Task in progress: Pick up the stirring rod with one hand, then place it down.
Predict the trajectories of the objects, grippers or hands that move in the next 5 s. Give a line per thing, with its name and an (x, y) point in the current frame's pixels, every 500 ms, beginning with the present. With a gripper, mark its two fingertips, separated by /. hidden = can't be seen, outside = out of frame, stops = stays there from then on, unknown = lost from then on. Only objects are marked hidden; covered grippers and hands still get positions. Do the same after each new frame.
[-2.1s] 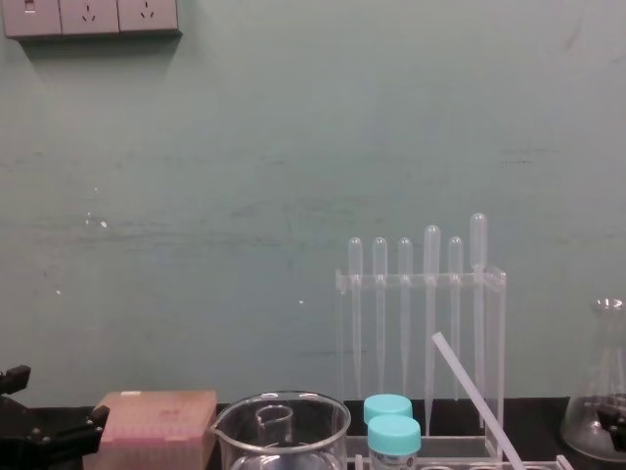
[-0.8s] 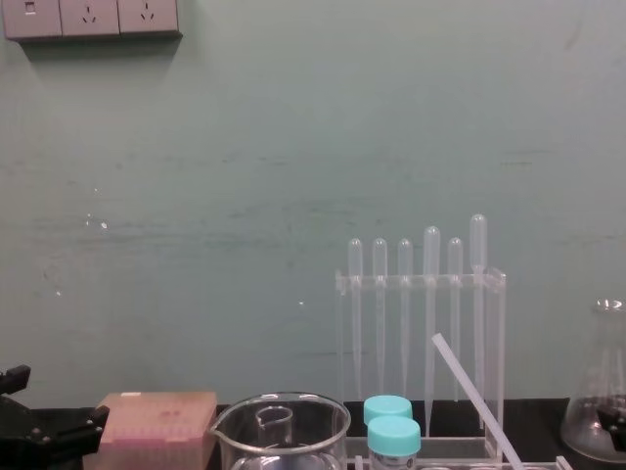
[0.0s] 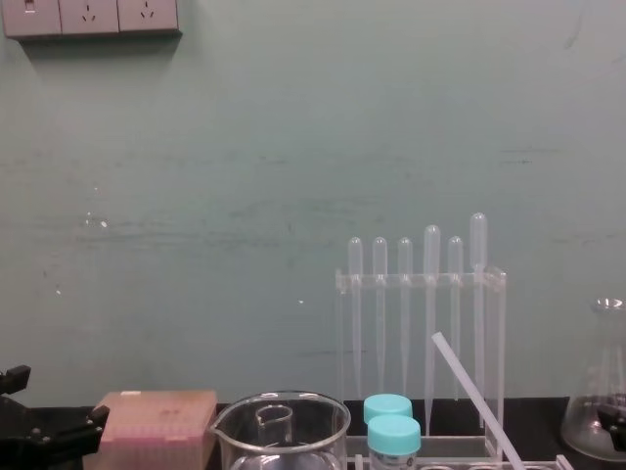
white stirring rod: (480, 403) (480, 403) (480, 403) (480, 403) (480, 403) (480, 403) (480, 403) (480, 403) (490, 396) (521, 359) (558, 322)
right gripper: (602, 415)/(624, 372) (602, 396)/(624, 350) (577, 326)/(608, 262) (469, 357)/(525, 288) (443, 402)/(493, 358) (436, 423)/(486, 390) (440, 422)/(482, 392) (450, 413)/(472, 396) (466, 394)/(473, 388) (492, 327)/(499, 320) (529, 261)/(537, 254)

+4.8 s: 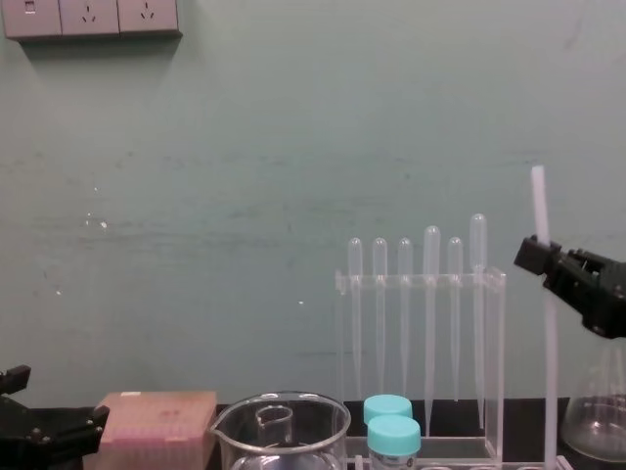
white stirring rod: (550, 320) (570, 325) (575, 328) (575, 327) (574, 327) (574, 327) (574, 327) (574, 327) (572, 328) stops
right gripper: (521, 256)/(529, 249) (540, 268)/(548, 261) (545, 272)/(553, 264) (544, 272)/(552, 264) (544, 271)/(552, 263) (544, 271)/(552, 263) (544, 271)/(552, 263) (544, 271)/(552, 263) (541, 274)/(549, 266) (538, 276)/(546, 269) (535, 278)/(543, 271)

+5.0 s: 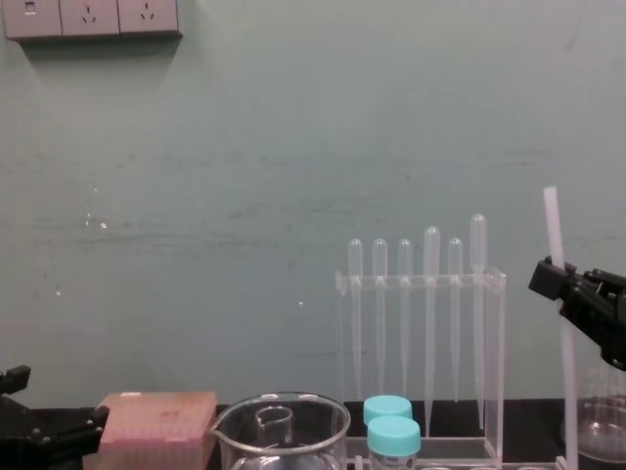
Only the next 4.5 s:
white stirring rod: (567, 330) (547, 351) (526, 373) (510, 390) (510, 392) (499, 396) (489, 400) (483, 402) stops
right gripper: (535, 278)/(543, 271) (518, 318)/(526, 311) (501, 359)/(509, 351) (487, 391)/(495, 383) (488, 389)/(498, 379) (483, 374)/(505, 353) (478, 359)/(511, 328) (499, 301)/(546, 270) (601, 346)/(624, 318) (600, 385)/(624, 352)

